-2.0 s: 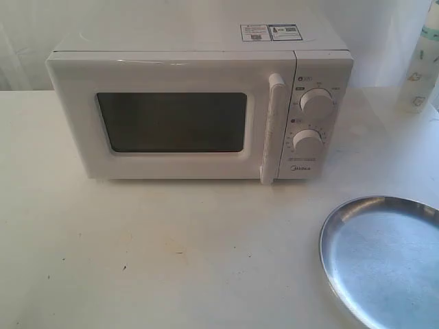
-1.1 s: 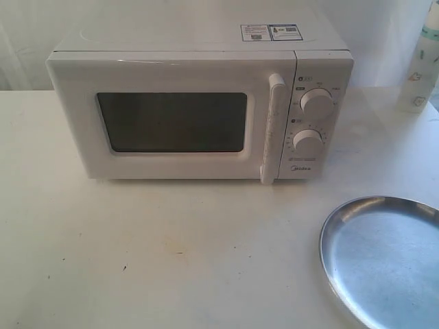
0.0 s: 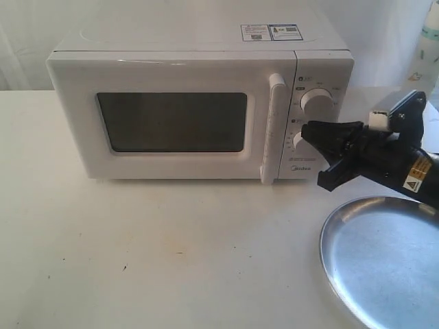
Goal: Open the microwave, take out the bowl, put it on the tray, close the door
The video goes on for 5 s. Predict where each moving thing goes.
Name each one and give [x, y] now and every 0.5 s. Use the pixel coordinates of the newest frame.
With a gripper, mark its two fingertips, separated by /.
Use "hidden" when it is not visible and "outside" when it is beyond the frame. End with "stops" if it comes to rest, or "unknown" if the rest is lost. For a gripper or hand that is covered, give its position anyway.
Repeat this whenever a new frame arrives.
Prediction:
white microwave door: [171, 115] [171, 115] [171, 115] [170, 115] [170, 117] [169, 123] [169, 129] [169, 132] [169, 136] [169, 139] [121, 161]
black robot gripper: [302, 132]/[308, 123] [250, 119]/[285, 101] [260, 102]/[281, 97] [257, 102]/[278, 97] [253, 107]/[272, 101] [248, 121]/[263, 111] [242, 134]/[253, 121] [272, 113]/[282, 102] [302, 92]/[311, 83] [332, 71]/[340, 64] [267, 96]/[281, 77]

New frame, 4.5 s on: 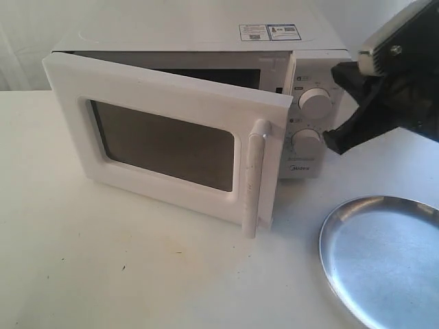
white microwave door: [169, 139] [121, 161] [73, 182] [44, 195] stops
cream bowl: hidden hidden hidden [178, 114] [189, 101] [115, 178] hidden [401, 195] [416, 210] [402, 206] [369, 191]
round metal tray: [399, 269] [399, 269] [399, 269] [399, 269] [399, 269] [399, 269] [401, 269] [420, 268] [431, 267] [428, 241] [407, 192]
black robot gripper: [332, 71]/[340, 64] [267, 96]/[281, 77] [203, 120]/[223, 90] [171, 132]/[195, 100] [178, 111]/[189, 97] [97, 192]/[110, 175] [235, 212]/[244, 200] [363, 213]/[369, 202] [400, 218]/[405, 206] [384, 216]/[389, 205] [356, 203]/[362, 192]

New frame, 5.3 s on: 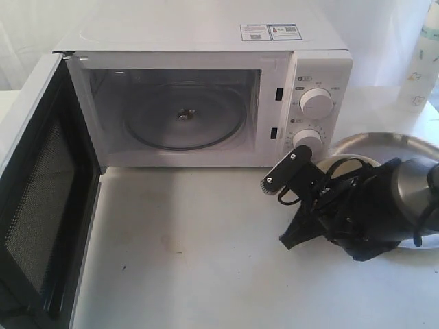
cream bowl: [352, 185] [390, 167] [364, 195] [385, 206] [389, 152] [368, 173] [376, 178] [385, 183] [392, 186] [388, 187] [385, 203]
round metal tray: [396, 190] [388, 206] [392, 206] [388, 204] stops
black robot gripper: [342, 198]/[348, 187] [374, 184]/[379, 172] [348, 207]/[354, 196] [364, 211]/[369, 200] [372, 167]/[377, 156] [357, 184]/[362, 174] [365, 188]/[370, 178] [374, 192]/[379, 182] [379, 196]/[384, 186] [370, 199]/[375, 189] [362, 209]/[368, 199]

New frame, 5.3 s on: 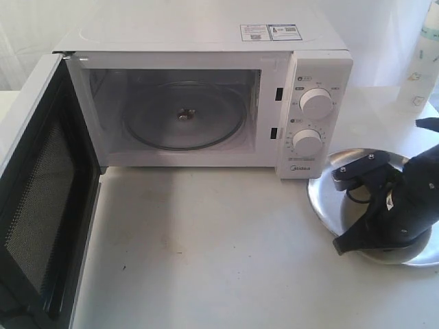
white microwave door: [44, 195] [44, 195] [44, 195] [44, 195] [44, 195] [44, 195] [44, 195] [44, 195] [44, 195] [76, 175] [135, 138]
cream bowl: [386, 225] [374, 219] [356, 207] [351, 203] [350, 199] [364, 186] [364, 186] [364, 186] [364, 186] hidden hidden
round metal tray: [384, 207] [385, 224] stops
black robot gripper: [359, 222]/[365, 212] [344, 210]/[350, 200] [324, 195]/[333, 180] [322, 202]/[335, 184] [341, 199]/[356, 179] [359, 180]/[378, 159] [226, 146]/[241, 126] [93, 113]/[104, 92] [9, 115]/[17, 93] [36, 129]/[43, 107] [96, 106]/[104, 89]

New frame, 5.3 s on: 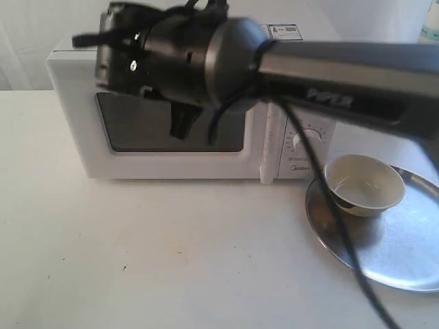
black robot gripper: [132, 93]/[141, 79] [229, 126]/[234, 114] [326, 160]/[328, 149] [365, 194]/[367, 183] [390, 228]/[393, 216] [413, 233]/[423, 219] outside outside outside outside outside

